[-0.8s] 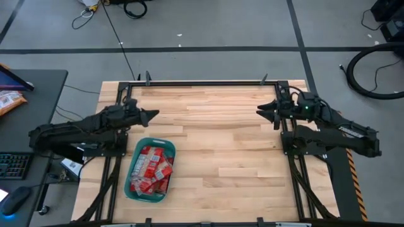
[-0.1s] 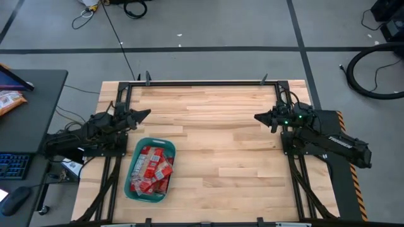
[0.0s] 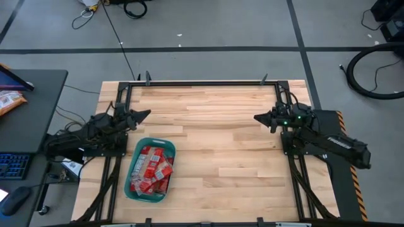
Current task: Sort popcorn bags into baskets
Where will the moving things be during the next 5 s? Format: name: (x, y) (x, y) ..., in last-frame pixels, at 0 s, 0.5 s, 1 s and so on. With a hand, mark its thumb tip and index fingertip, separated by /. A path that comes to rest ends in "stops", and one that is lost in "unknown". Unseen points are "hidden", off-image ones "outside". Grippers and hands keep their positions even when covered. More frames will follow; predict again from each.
human hand: outside outside outside outside outside outside (3, 206)/(22, 185) (2, 205)/(19, 186) (2, 206)/(15, 188) (2, 209)/(15, 191) (2, 210)/(16, 192)

